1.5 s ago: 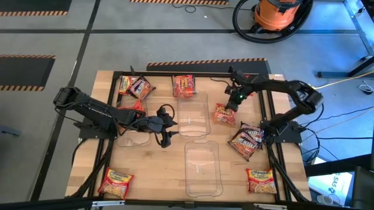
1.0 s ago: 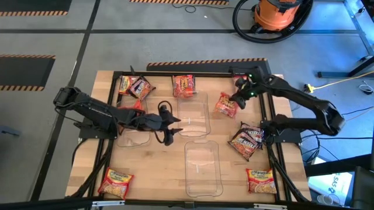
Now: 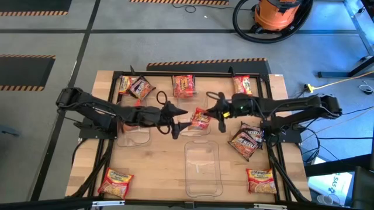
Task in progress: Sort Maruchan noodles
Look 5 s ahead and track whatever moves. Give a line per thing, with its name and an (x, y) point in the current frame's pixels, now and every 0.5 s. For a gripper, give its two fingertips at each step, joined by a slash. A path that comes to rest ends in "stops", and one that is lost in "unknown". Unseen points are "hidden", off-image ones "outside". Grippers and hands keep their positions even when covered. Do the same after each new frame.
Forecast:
red noodle packet: (200, 119) (199, 121) (199, 124) (198, 126) (199, 124) (200, 122) (199, 121) (198, 121) (197, 121) (183, 121) (168, 121)
robot's left gripper: (189, 113)/(193, 124) (192, 116)/(196, 125) (194, 121)/(195, 125) (193, 127)/(194, 132) (196, 123)/(196, 129) (196, 121)/(196, 129) (184, 117)/(183, 128) (189, 111)/(189, 121) (194, 115)/(195, 125) (193, 121)/(194, 129) (184, 122)/(184, 127)
robot's right gripper: (204, 114)/(204, 114) (200, 115)/(200, 115) (198, 116)/(198, 115) (219, 128)/(218, 119) (208, 130)/(205, 117) (199, 129)/(197, 124) (198, 128)/(198, 126) (196, 129)/(195, 126) (195, 128)/(195, 126) (194, 129)/(194, 126) (199, 132)/(197, 123)

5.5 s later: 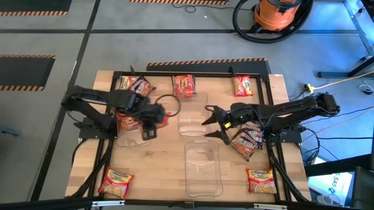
red noodle packet: (154, 121) (133, 123) (132, 125) stops
red noodle packet: (183, 86) (183, 86) (183, 86) (183, 86) (183, 86) (183, 86) (183, 86) (183, 86) (184, 86) (190, 87) (192, 88)
robot's left gripper: (152, 121)/(153, 126) (130, 124)/(132, 128) (135, 128)/(137, 132) (133, 125)/(136, 132) (134, 121)/(136, 129) (133, 118)/(136, 125) (161, 104)/(165, 111) (171, 83)/(176, 89) (173, 82)/(178, 85) (184, 82)/(188, 85) (187, 82)/(190, 85)
robot's right gripper: (205, 136)/(202, 126) (202, 138)/(200, 128) (202, 138)/(200, 128) (202, 138)/(200, 128) (201, 138)/(200, 128) (201, 138)/(199, 129) (207, 123)/(207, 113) (208, 93)/(212, 86) (209, 89)/(213, 84) (208, 89)/(213, 84) (208, 82)/(212, 80)

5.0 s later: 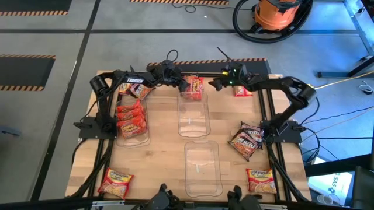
red noodle packet: (192, 88) (192, 88) (192, 88) (192, 87) (191, 87) (189, 87) (188, 87) (186, 89) (184, 93) (184, 103) (188, 109)
clear plastic container: (203, 169) (199, 169) (195, 170) stops
robot's left gripper: (187, 82)/(190, 85) (187, 83)/(191, 86) (187, 82)/(191, 85) (188, 83)/(191, 86) (185, 76)/(188, 81) (186, 72)/(188, 80) (183, 77)/(185, 87) (185, 84)/(186, 89) (182, 90)/(183, 95) (183, 102)/(183, 107) (187, 107)/(187, 113)
robot's right gripper: (208, 82)/(212, 80) (200, 80)/(204, 78) (198, 85)/(200, 83) (199, 82)/(199, 82) (201, 74)/(201, 74) (196, 81)/(196, 81) (191, 83)/(191, 83) (187, 84)/(187, 84) (207, 95)/(207, 89) (203, 112)/(202, 103) (196, 115)/(196, 106)

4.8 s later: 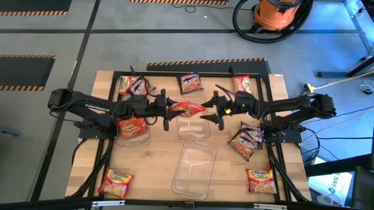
red noodle packet: (187, 109) (188, 109) (189, 110) (189, 113) (189, 116) (189, 116) (189, 117) (184, 116) (159, 114) (138, 121) (132, 131)
robot's left gripper: (185, 106)/(185, 111) (187, 107)/(188, 112) (187, 107)/(188, 113) (178, 107)/(179, 116) (177, 102)/(178, 112) (188, 105)/(189, 115) (188, 111)/(189, 120) (186, 115)/(186, 118) (159, 111)/(160, 114) (133, 122)/(135, 124) (134, 134)/(135, 136)
robot's right gripper: (200, 116)/(199, 107) (194, 116)/(193, 107) (189, 114)/(188, 109) (189, 116)/(189, 113) (191, 120)/(191, 117) (190, 120)/(190, 117) (191, 120)/(190, 117) (190, 121)/(190, 114) (204, 124)/(202, 112) stops

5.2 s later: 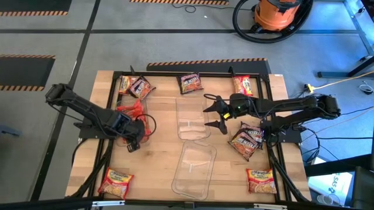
black noodle packet: (244, 144) (244, 144) (244, 144) (244, 144) (244, 144) (244, 144) (244, 144) (243, 145) (239, 146) (234, 142) (233, 139)
robot's left gripper: (135, 137)/(136, 139) (134, 136)/(135, 139) (130, 135)/(133, 140) (164, 118)/(165, 124) (185, 139)/(184, 146) (187, 148)/(185, 155) (186, 149)/(185, 156) (186, 148)/(185, 155) (187, 147)/(186, 154) stops
robot's right gripper: (204, 124)/(204, 113) (204, 124)/(204, 113) (204, 124)/(204, 113) (205, 124)/(205, 113) (219, 138)/(218, 128) (241, 151)/(244, 144) (246, 138)/(253, 131) (242, 147)/(247, 140) (241, 145)/(241, 145) (235, 140)/(235, 140) (235, 138)/(235, 138)

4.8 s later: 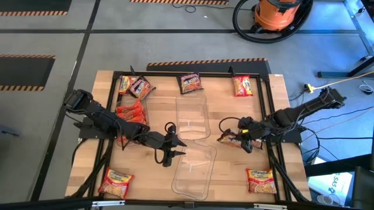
black noodle packet: (233, 139) (233, 139) (234, 139) (234, 139) (234, 139) (234, 139) (232, 137) (223, 126) (204, 107) (194, 103) (193, 106)
robot's left gripper: (187, 146)/(186, 153) (187, 145)/(187, 152) (187, 145)/(187, 152) (187, 145)/(187, 152) (187, 145)/(187, 152) (187, 145)/(187, 152) (187, 145)/(187, 152) (180, 146)/(179, 153) (176, 142)/(175, 149) (176, 137)/(176, 143) (176, 137)/(176, 144)
robot's right gripper: (234, 139)/(234, 139) (234, 139)/(234, 139) (231, 144)/(234, 137) (231, 136)/(237, 126) (234, 139)/(239, 129) (231, 146)/(234, 137) (231, 144)/(231, 142) (224, 130)/(224, 129) (203, 109)/(203, 107) (194, 107)/(194, 106) (194, 111)/(194, 109)

